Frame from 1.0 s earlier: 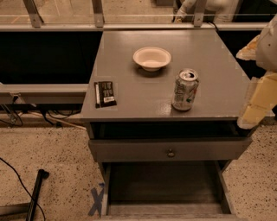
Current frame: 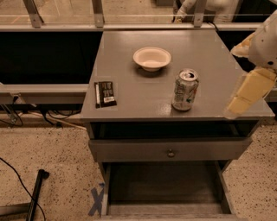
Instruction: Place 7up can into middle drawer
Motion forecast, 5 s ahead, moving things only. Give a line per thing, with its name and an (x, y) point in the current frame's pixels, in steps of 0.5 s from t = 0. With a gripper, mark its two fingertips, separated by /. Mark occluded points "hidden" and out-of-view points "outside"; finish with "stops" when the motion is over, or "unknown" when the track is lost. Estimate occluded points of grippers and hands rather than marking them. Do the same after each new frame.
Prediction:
silver 7up can: (185, 90) (185, 90) (185, 90) (185, 90) (185, 87) (183, 84) (180, 84) (183, 94) (199, 103) (200, 107) (204, 132)
robot gripper with yellow fingers: (229, 115)/(232, 52) (212, 102)/(223, 47) (195, 89)/(213, 43) (177, 92)/(194, 53) (172, 94)/(184, 64) (171, 94)/(180, 73) (171, 92)/(178, 73) (172, 102)/(180, 82) (189, 115)/(194, 89) (190, 120)/(195, 94) (193, 144)/(200, 118)

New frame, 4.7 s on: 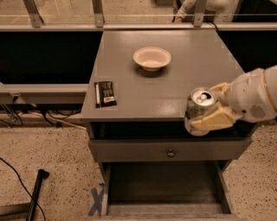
silver 7up can: (200, 111) (205, 142) (210, 153) (210, 161) (201, 182) (195, 194) (193, 194) (192, 193) (189, 192) (186, 191) (186, 191)
robot gripper with yellow fingers: (191, 124)/(196, 98) (194, 153)/(202, 128) (198, 164)/(206, 139) (198, 171)/(207, 147) (190, 191)/(200, 170) (186, 202)/(195, 182) (184, 201)/(193, 182) (182, 200)/(191, 182) (180, 199)/(188, 182) (177, 198)/(186, 181) (177, 199)/(186, 182)

